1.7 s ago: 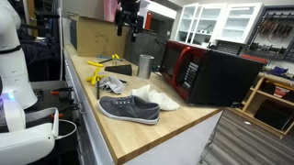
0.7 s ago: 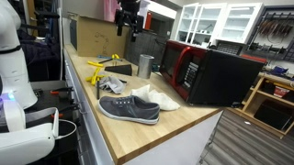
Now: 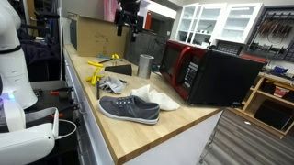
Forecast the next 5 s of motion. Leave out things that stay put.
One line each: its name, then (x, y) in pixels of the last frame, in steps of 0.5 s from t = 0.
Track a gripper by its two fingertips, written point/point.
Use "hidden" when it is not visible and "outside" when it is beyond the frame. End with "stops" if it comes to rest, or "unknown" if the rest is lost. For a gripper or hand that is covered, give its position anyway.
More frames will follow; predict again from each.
gripper: (133, 42)/(120, 36) (133, 42)/(120, 36) (133, 42)/(120, 36) (133, 42)/(120, 36) (133, 42)/(120, 36) (133, 42)/(120, 36) (131, 44)/(119, 38) (122, 55)/(111, 49) (108, 63)/(98, 56) (106, 65)/(95, 58) (105, 64)/(93, 57)

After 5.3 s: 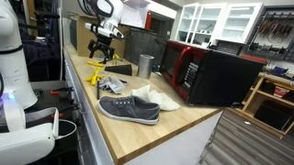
yellow T-handle hex key: (101, 77) (101, 77) (101, 77) (100, 76) (99, 77) (99, 77) (98, 77) (96, 75) (94, 74) (100, 72) (107, 69)
gripper: (104, 64)/(92, 59) (105, 70)/(91, 65) (101, 74)/(92, 71) (98, 73)/(95, 72) (99, 72)/(94, 70) (100, 72)/(88, 67) (96, 74)/(86, 70) (92, 73)/(89, 72) (93, 71)/(89, 70) (101, 60)/(98, 58) (108, 49)/(106, 48)

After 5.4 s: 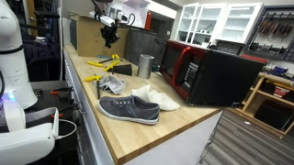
gripper: (110, 48)/(107, 46) (108, 49)/(104, 46) (105, 56)/(92, 49) (105, 58)/(92, 52) (109, 59)/(95, 53) (116, 62)/(102, 58) (120, 68)/(107, 65) (119, 69)/(106, 66) (121, 69)/(108, 66) (120, 67)/(106, 66) (121, 66)/(108, 66)

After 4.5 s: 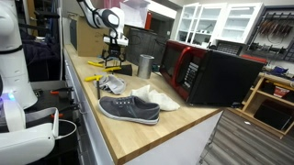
yellow T-handle hex key: (112, 70) (112, 70) (112, 70) (112, 70) (112, 70) (112, 70) (112, 70) (112, 69) (112, 67) (113, 66) (114, 59)
gripper: (120, 67)/(107, 66) (121, 66)/(108, 66) (122, 65)/(110, 66) (116, 64)/(104, 65) (116, 62)/(103, 63) (118, 67)/(104, 67) (118, 70)/(106, 71) (118, 73)/(112, 74) (115, 73)/(113, 73) (114, 68)/(113, 68) (115, 59)/(114, 60)

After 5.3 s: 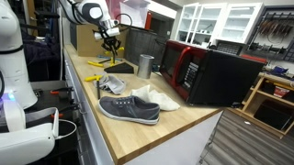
yellow T-handle hex key: (114, 54) (118, 48) (120, 43) (124, 37) (133, 27) (144, 20) (148, 26) (151, 33) (153, 39) (153, 38) (146, 35)
gripper: (117, 55)/(115, 55) (120, 50)/(118, 50) (122, 43)/(121, 44) (125, 39)/(124, 39) (135, 29)/(133, 30) (144, 20)/(143, 21) (149, 27)/(147, 27) (151, 33)/(149, 34) (153, 38)/(151, 39) (152, 38)/(151, 38) (143, 35)/(142, 35)

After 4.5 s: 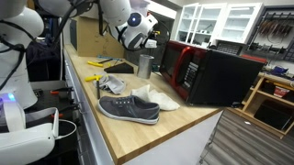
yellow T-handle hex key: (153, 38) (146, 35) (142, 32) (144, 31) (146, 34) (148, 37) (151, 39) (153, 43) (151, 50) (149, 56) (149, 55)
gripper: (152, 37)/(150, 37) (143, 35)/(141, 35) (142, 31)/(140, 31) (144, 31)/(142, 32) (146, 35)/(145, 35) (147, 38)/(145, 38) (151, 39)/(150, 40) (153, 42)/(152, 42) (152, 51)/(150, 51) (151, 55)/(144, 54) (153, 55)/(141, 53)

